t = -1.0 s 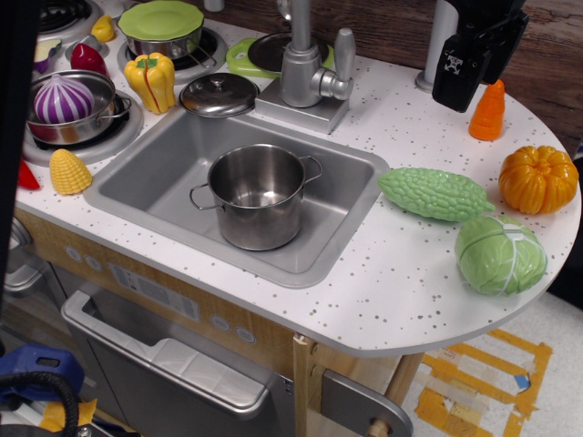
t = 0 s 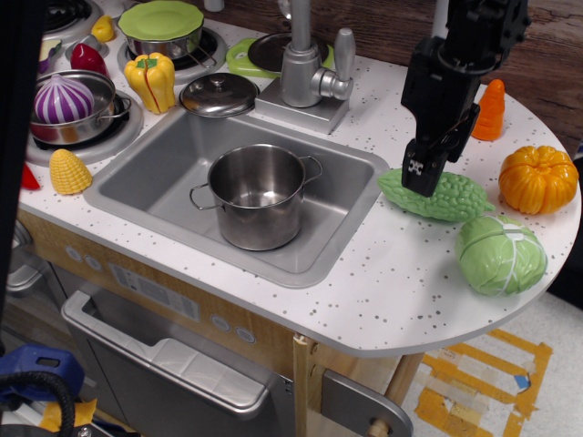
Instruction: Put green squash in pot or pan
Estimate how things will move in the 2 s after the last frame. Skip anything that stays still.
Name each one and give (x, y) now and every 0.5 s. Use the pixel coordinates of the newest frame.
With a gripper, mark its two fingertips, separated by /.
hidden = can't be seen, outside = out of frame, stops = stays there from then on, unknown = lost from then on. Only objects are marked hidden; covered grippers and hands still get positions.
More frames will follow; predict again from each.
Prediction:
bumpy green squash: (435, 194) (428, 192) (418, 189) (331, 135) (257, 193)
black robot gripper: (417, 191)/(446, 157) (408, 205)/(437, 169) (394, 208)/(428, 171) (301, 143)/(350, 115) (230, 155)/(284, 137)

